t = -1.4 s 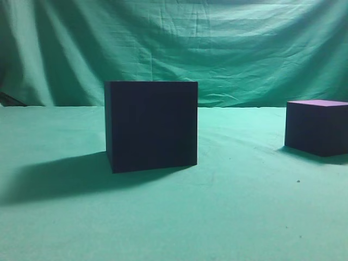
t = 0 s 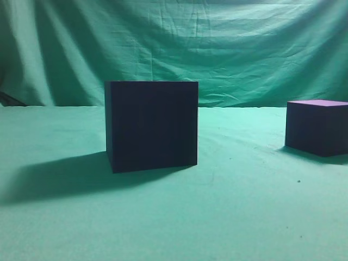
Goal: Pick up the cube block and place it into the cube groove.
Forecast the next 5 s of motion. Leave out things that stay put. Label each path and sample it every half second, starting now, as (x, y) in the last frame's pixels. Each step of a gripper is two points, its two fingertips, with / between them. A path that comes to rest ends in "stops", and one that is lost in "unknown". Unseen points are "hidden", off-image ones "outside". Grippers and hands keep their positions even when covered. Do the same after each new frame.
small purple cube: (320, 127) (320, 127) (320, 127) (320, 127) (320, 127) (309, 109) (260, 21) (168, 28) (146, 47) (158, 56) (170, 65)
large dark cube box: (151, 126) (151, 126) (151, 126) (151, 126) (151, 126) (151, 126) (151, 126) (151, 126) (151, 126) (160, 126) (170, 127)
robot gripper: outside outside outside (323, 57)/(347, 56) (287, 104)/(341, 101) (287, 110)/(327, 107) (233, 23)/(280, 28) (130, 20)/(196, 34) (111, 44)/(175, 51) (123, 54)/(186, 60) (134, 65)/(198, 70)

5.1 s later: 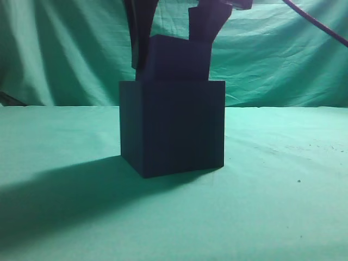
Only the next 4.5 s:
robot gripper: (136, 68)/(201, 72) (128, 44)/(203, 51) outside outside outside outside outside outside outside outside

